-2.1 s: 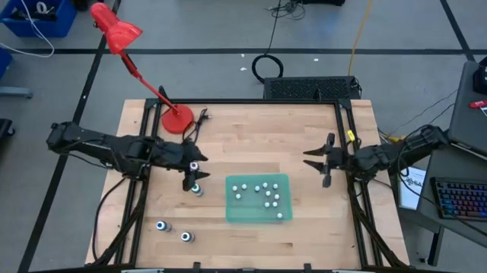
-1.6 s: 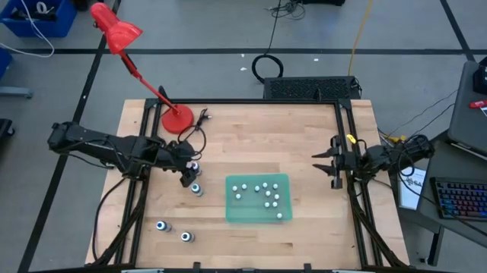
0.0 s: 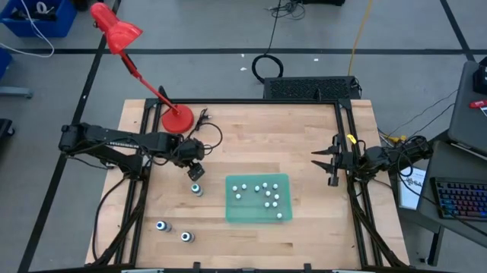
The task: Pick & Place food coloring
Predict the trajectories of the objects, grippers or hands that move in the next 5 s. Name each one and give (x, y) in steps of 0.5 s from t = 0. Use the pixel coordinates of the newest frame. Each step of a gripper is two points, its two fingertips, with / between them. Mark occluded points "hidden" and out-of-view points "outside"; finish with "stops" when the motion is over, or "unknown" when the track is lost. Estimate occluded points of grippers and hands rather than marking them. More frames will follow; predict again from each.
robot's left gripper: (192, 158)/(200, 169) (191, 160)/(199, 171) (193, 161)/(200, 172) (194, 164)/(198, 170) (196, 163)/(199, 168) (203, 162)/(206, 167) (237, 184)/(237, 190) (255, 195)/(254, 201) (255, 194)/(254, 200) (255, 191)/(254, 204) (227, 185)/(231, 204)

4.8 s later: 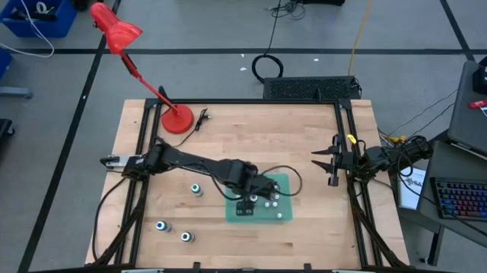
robot's left gripper: (246, 182)/(246, 201) (218, 175)/(222, 192) (192, 170)/(198, 182) (192, 178)/(199, 189) (191, 179)/(197, 190) (192, 181)/(198, 192) (193, 182)/(198, 192) (196, 184)/(198, 189) (210, 181)/(212, 186) (230, 197)/(231, 204) (230, 197)/(230, 203)

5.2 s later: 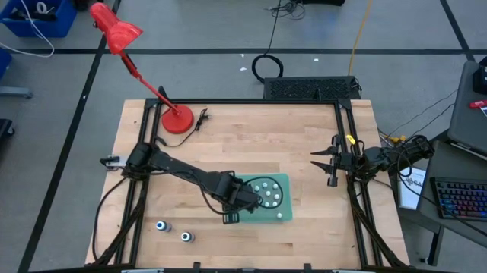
robot's left gripper: (230, 197)/(231, 203) (227, 191)/(229, 207) (194, 205)/(205, 222) (190, 234)/(202, 247) (183, 234)/(195, 245) (165, 221)/(177, 230) (159, 224)/(171, 232) (155, 222)/(167, 229) (152, 221)/(164, 228) (157, 222)/(166, 227) (163, 219)/(168, 223)

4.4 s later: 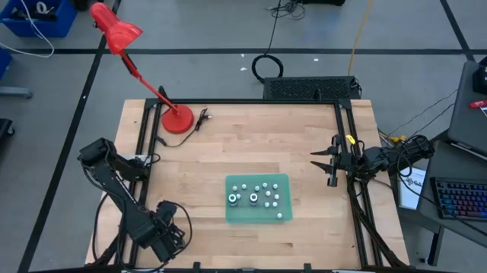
food coloring bottle: hidden hidden (208, 213) hidden hidden hidden hidden hidden (237, 212) stops
robot's left gripper: (157, 221)/(167, 228) (159, 222)/(165, 226) (190, 211)/(194, 217) (238, 200)/(239, 206) (241, 202)/(242, 208) (237, 204)/(238, 212) (205, 192)/(214, 211) (184, 216)/(194, 236) (171, 230)/(179, 249) (169, 231)/(176, 249) (196, 230)/(198, 235)

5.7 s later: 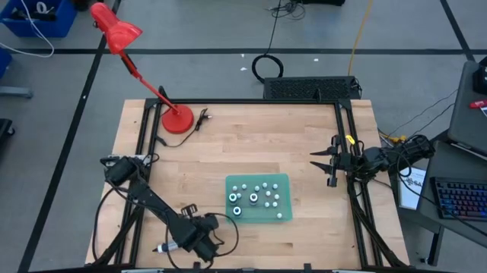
food coloring bottle: (170, 246) (169, 247) (168, 247) hidden hidden hidden hidden (221, 205) (243, 194) (275, 176) (283, 161)
robot's left gripper: (200, 226)/(201, 230) (175, 224)/(181, 237) (173, 231)/(178, 244) (170, 242)/(172, 255) (173, 243)/(175, 255) (179, 240)/(180, 247) (205, 226)/(206, 230) (221, 212)/(223, 217) (257, 189)/(257, 195) (286, 171)/(285, 177) (291, 157)/(289, 162)
robot's right gripper: (310, 160)/(311, 154) (310, 160)/(311, 154) (310, 160)/(311, 154) (310, 160)/(311, 154) (310, 160)/(311, 154) (310, 160)/(311, 154) (310, 160)/(311, 154) (310, 160)/(311, 154) (312, 166)/(313, 160) (342, 204)/(337, 199) (310, 157)/(311, 150)

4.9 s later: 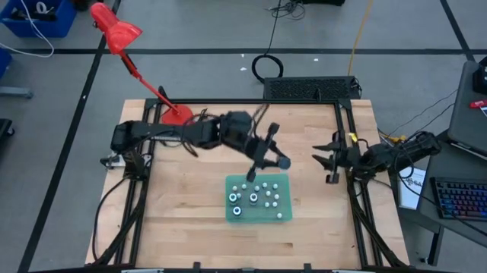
food coloring bottle: (283, 163) (283, 153) (283, 153) (283, 152) (281, 155) (277, 160) (277, 168) (276, 170) (275, 170) (273, 171) (271, 173)
robot's left gripper: (292, 161)/(289, 167) (291, 152)/(289, 157) (291, 152)/(288, 157) (291, 151)/(288, 156) (289, 144)/(286, 154) (268, 127)/(268, 144) (269, 163)/(266, 174) (271, 165)/(269, 175) (269, 160)/(268, 170) (269, 166)/(267, 176) (267, 169)/(266, 175)
robot's right gripper: (313, 153)/(314, 146) (288, 154)/(292, 141) (276, 153)/(279, 140) (278, 152)/(280, 142) (276, 153)/(277, 147) (283, 163)/(283, 158) (291, 172)/(291, 167) (287, 174)/(288, 169) (285, 173)/(285, 167) (282, 175)/(282, 169) (278, 175)/(278, 170)

